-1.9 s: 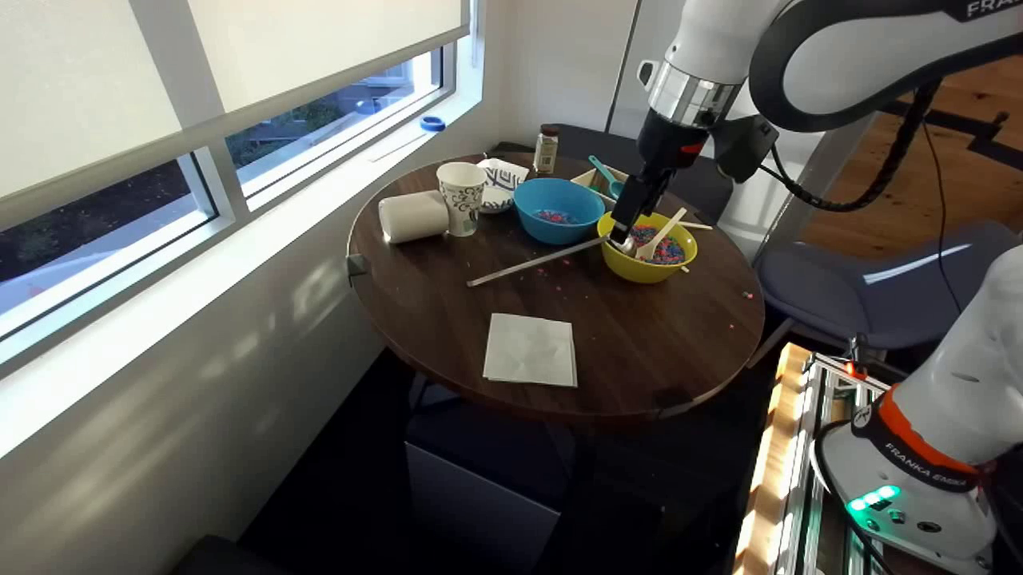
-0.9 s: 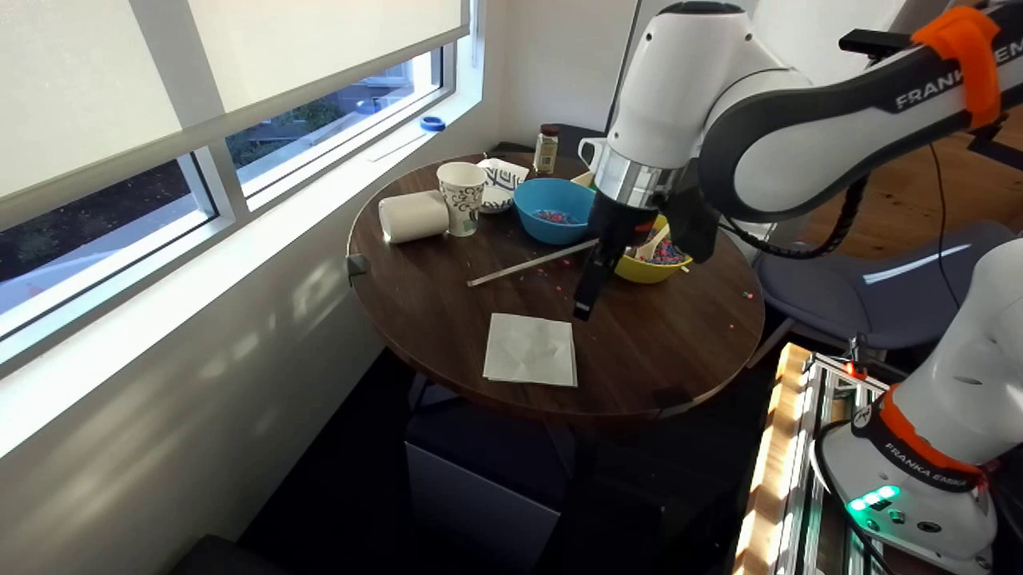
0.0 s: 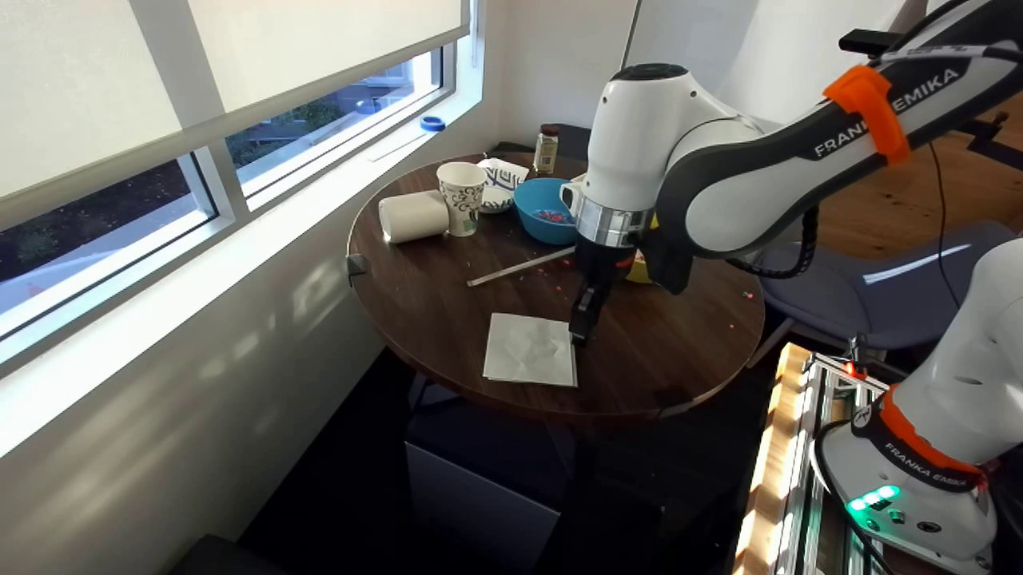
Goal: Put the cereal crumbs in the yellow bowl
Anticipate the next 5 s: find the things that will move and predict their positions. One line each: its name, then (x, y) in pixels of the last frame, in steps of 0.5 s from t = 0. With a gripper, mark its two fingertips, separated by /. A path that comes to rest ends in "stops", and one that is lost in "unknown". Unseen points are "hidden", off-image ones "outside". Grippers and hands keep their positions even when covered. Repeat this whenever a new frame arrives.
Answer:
gripper: (589, 322)/(580, 343) (593, 320)/(584, 344) (596, 328)/(589, 349) (595, 335)/(593, 342) (596, 335)/(594, 339) (609, 294)/(607, 297) (658, 230)/(655, 232) (672, 212)/(663, 220) (660, 200)/(630, 224) (599, 225)/(567, 249) (570, 254)/(539, 274)

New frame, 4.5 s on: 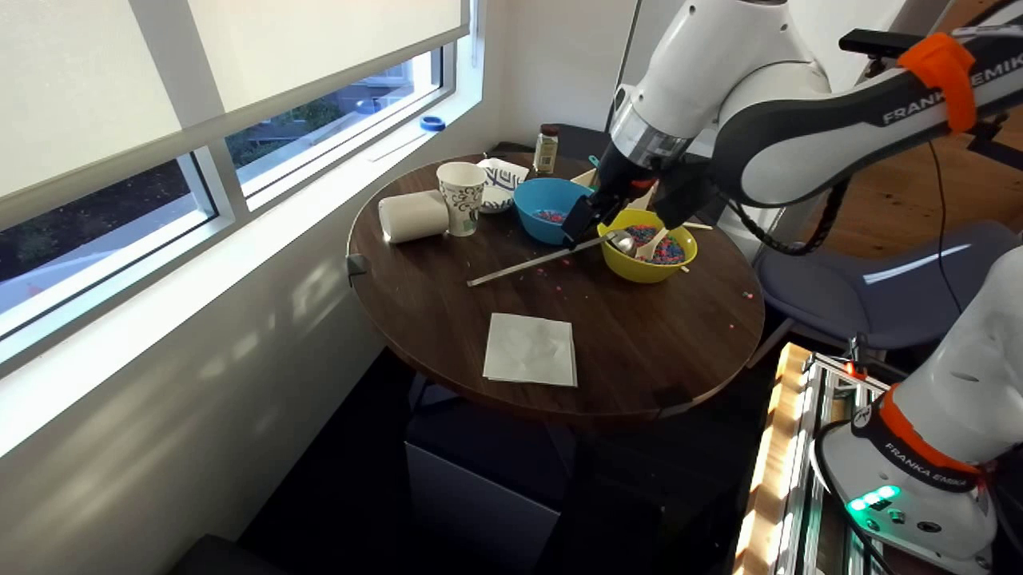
gripper: (602, 222)/(569, 246) (570, 254)/(540, 274) (567, 268)/(549, 280) (568, 279)/(557, 286) (570, 283)/(558, 290) (565, 282)/(554, 288) (558, 286)/(554, 288) (560, 281)/(557, 282) (619, 226)/(616, 228) (660, 216)/(656, 218) (679, 214)/(649, 224)

